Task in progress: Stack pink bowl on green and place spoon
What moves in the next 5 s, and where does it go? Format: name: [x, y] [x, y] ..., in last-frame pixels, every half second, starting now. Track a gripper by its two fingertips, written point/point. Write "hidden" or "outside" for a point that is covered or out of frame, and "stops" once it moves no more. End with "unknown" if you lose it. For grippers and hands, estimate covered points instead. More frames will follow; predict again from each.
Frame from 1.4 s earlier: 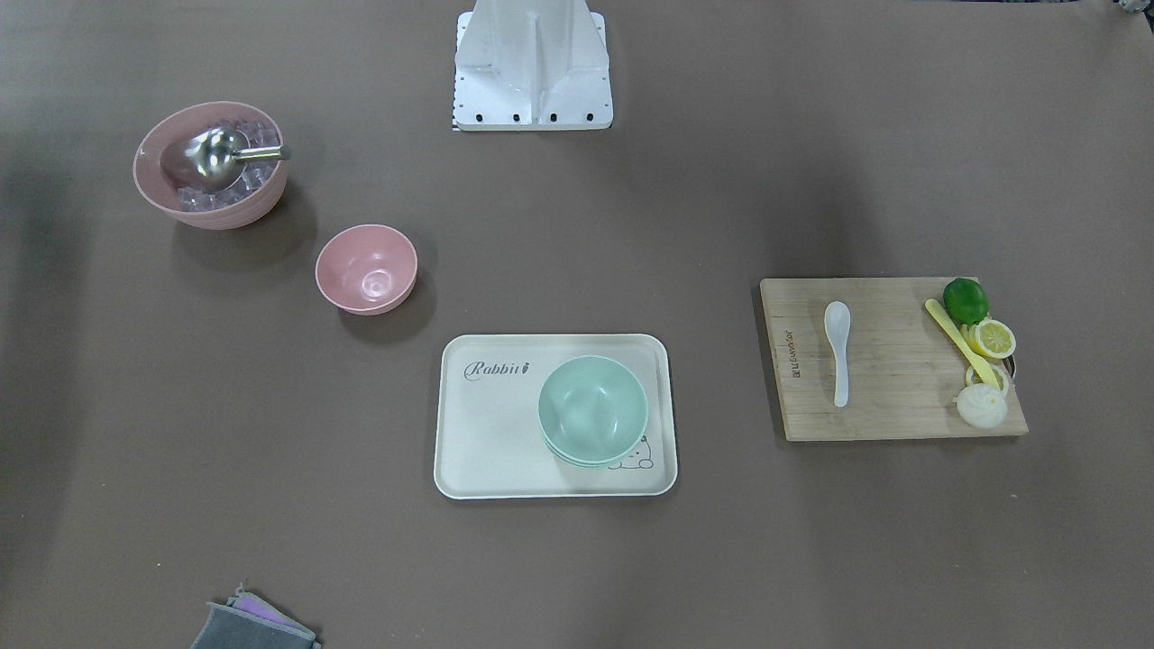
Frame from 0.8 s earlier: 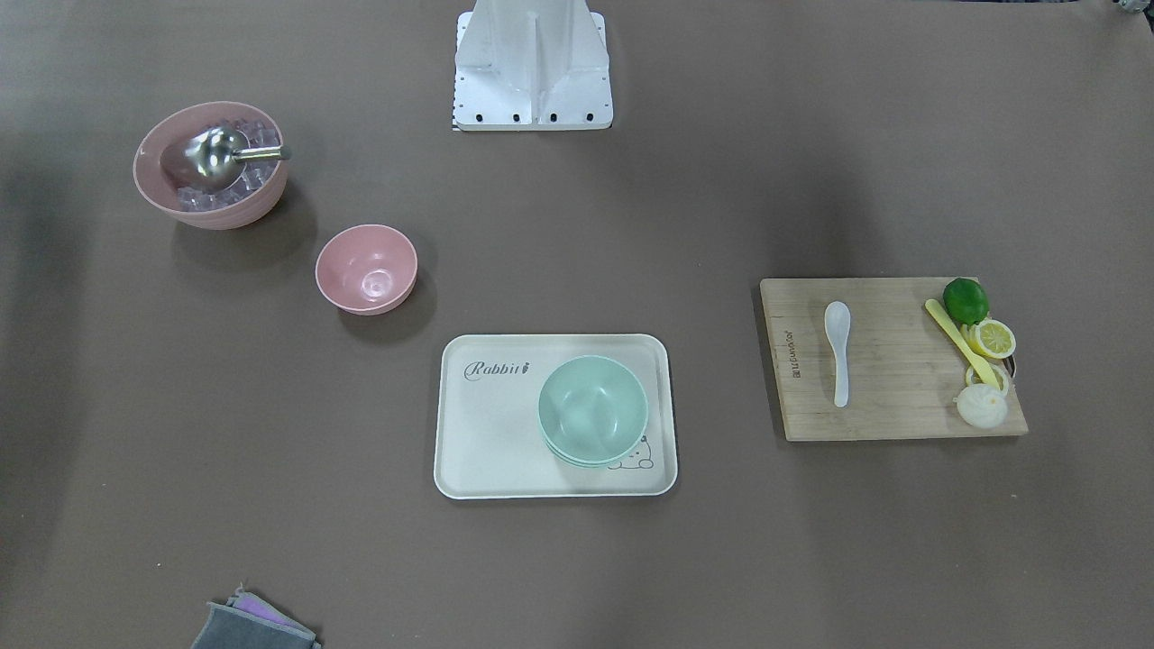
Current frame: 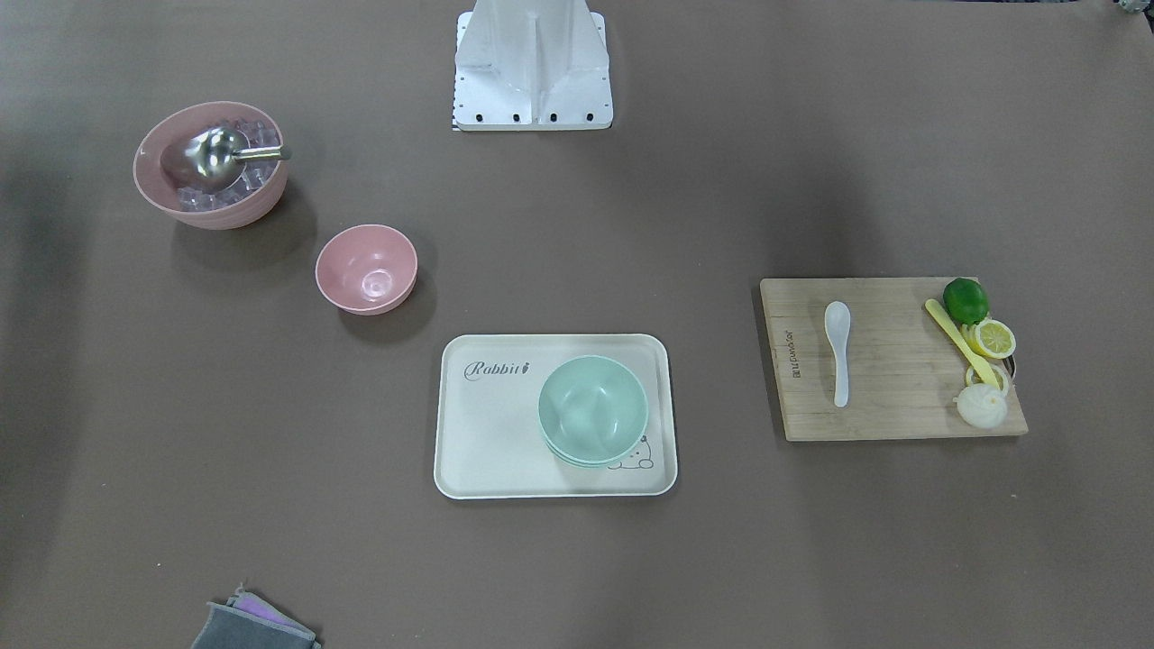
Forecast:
robot's right gripper: outside outside outside outside outside outside outside outside outside [10, 339]/outside [119, 355]/[40, 370]

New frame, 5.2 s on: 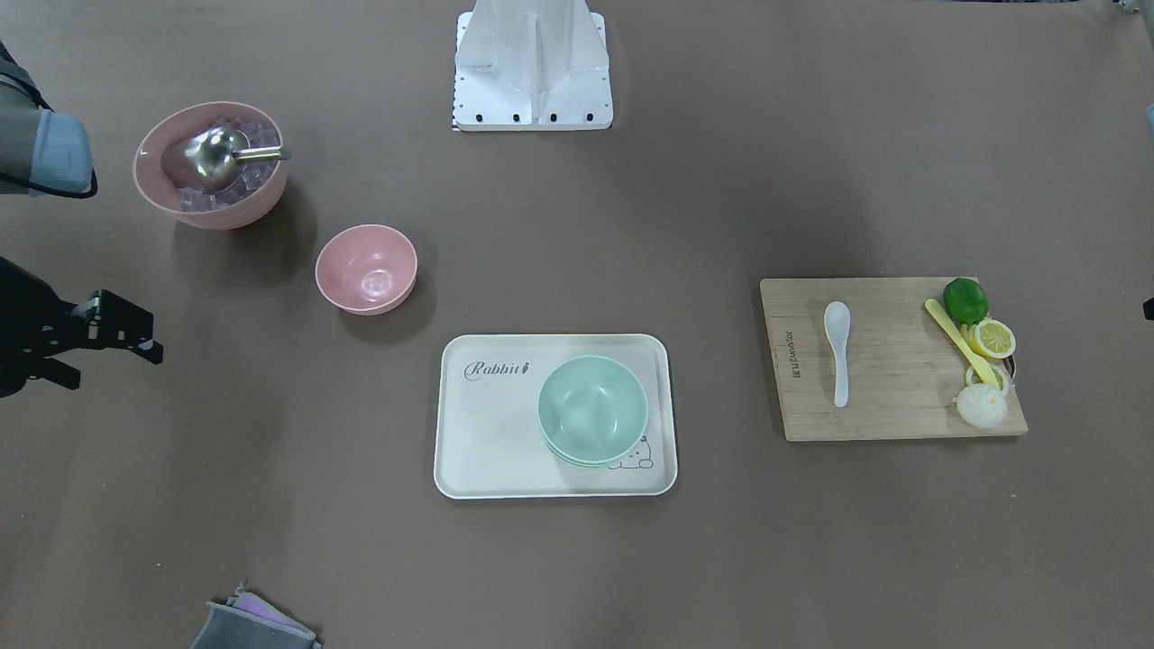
small pink bowl: [366, 270] [366, 270] [366, 270] [366, 270] [366, 269] [370, 271] [383, 278] [401, 286] [418, 294] stops
robot's left gripper: outside/[1149, 314] outside/[1100, 338] [1145, 362]/[1072, 347] [1135, 367]/[1064, 353] [1134, 369]/[1063, 354] [1105, 372]/[1035, 356] [983, 385]/[918, 369] [910, 379]/[848, 360] [879, 375]/[821, 358] [868, 371]/[814, 357] [856, 369]/[816, 359]
robot's right gripper: [167, 356]/[93, 379] [290, 334]/[225, 368] [366, 303]/[309, 337] [375, 288]/[331, 316] [349, 300]/[339, 306] [340, 300]/[338, 302] [360, 306]/[357, 307] [376, 315]/[374, 316] [388, 320]/[385, 321] stops

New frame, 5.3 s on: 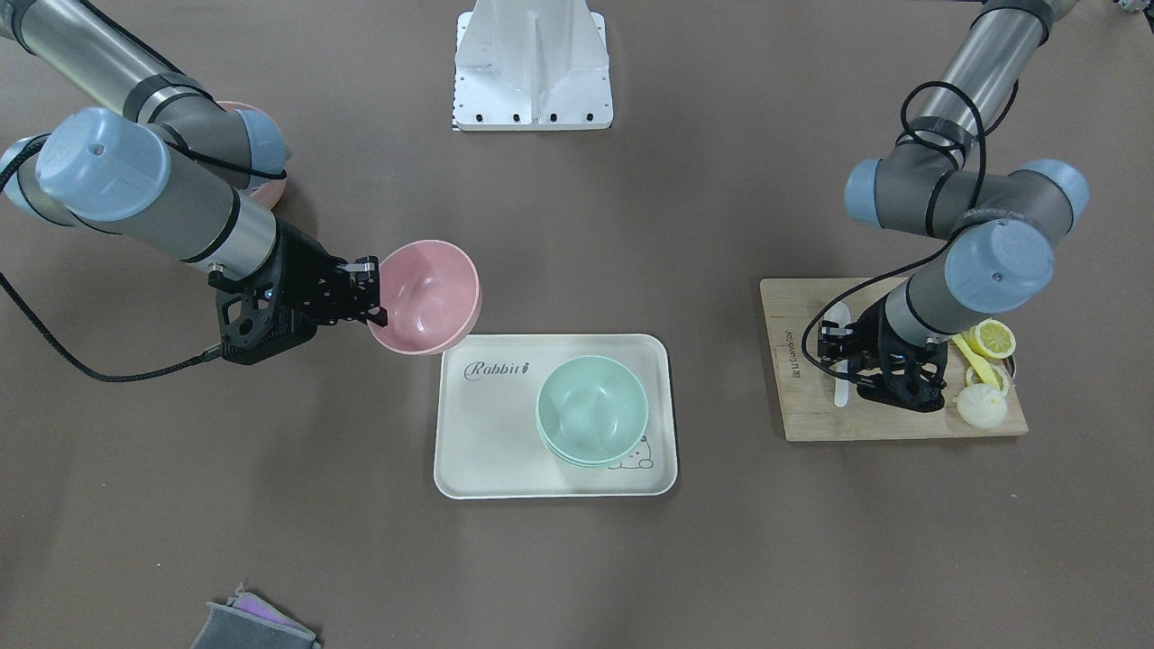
small pink bowl: [424, 297] [427, 296] [500, 334] [580, 377] [586, 378] [590, 378] [591, 380] [592, 386] [594, 395] stops
white spoon: [838, 350] [838, 348] [870, 340] [905, 332] [906, 333] [907, 335] [906, 335] [879, 340] [843, 346] [807, 351] [719, 374]
robot's left gripper: [853, 368]/[818, 359] [840, 364]/[829, 362] [890, 357]/[879, 354] [909, 351]/[899, 348] [911, 352]/[901, 350] [911, 353]/[901, 351] [909, 354]/[900, 351] [909, 355]/[899, 352] [904, 361]/[894, 358] [813, 373]/[802, 371] [680, 422]/[668, 420]
robot's right gripper: [390, 323]/[387, 324] [391, 323]/[388, 324] [420, 341]/[418, 342] [535, 400]/[532, 401] [575, 406]/[572, 407] [552, 402]/[549, 402] [549, 403]/[546, 404] [556, 406]/[541, 409] [580, 397]/[519, 410] [569, 394]/[500, 410] [515, 393]/[449, 409]

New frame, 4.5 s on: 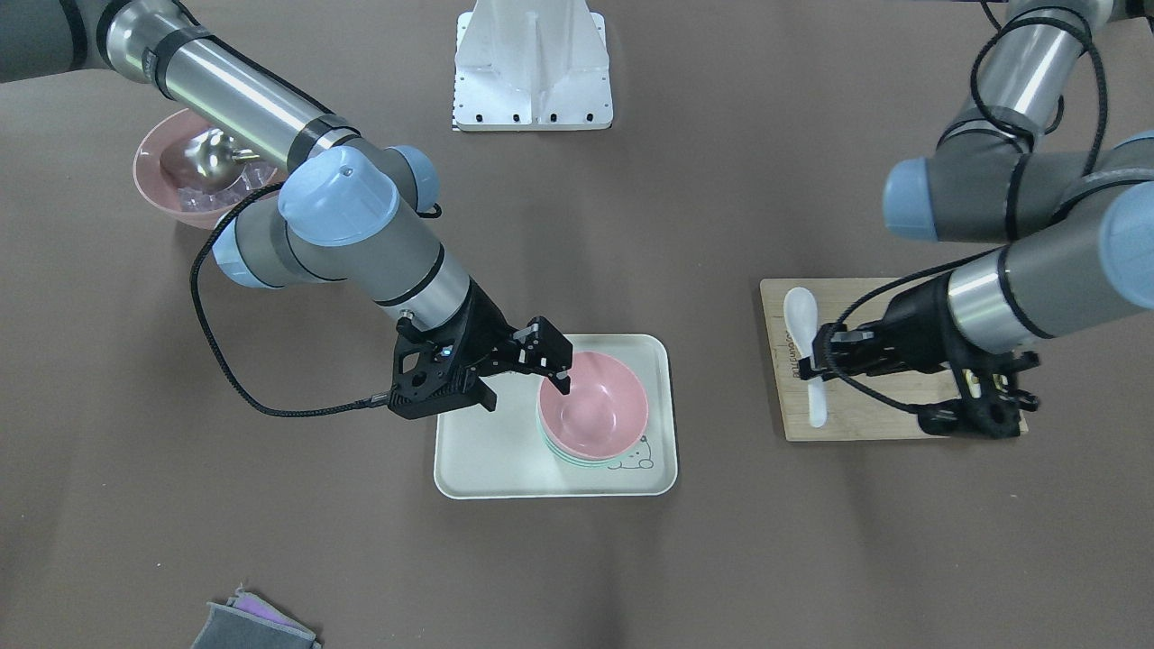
white spoon: [806, 352] [717, 375] [628, 398] [565, 414] stops
robot's left gripper: [810, 374]/[799, 372] [677, 423]/[665, 421] [586, 417]/[574, 413] [579, 419]/[547, 411] [648, 442]/[575, 430] [861, 481]/[782, 471] [1080, 459]/[998, 442] outside/[1086, 399] outside outside outside
robot's right gripper: [568, 394]/[499, 410] [515, 393]/[448, 409] [505, 395]/[438, 410] [503, 396]/[437, 410] [501, 396]/[435, 411] [398, 390]/[335, 407] [146, 418]/[83, 436] outside outside outside outside

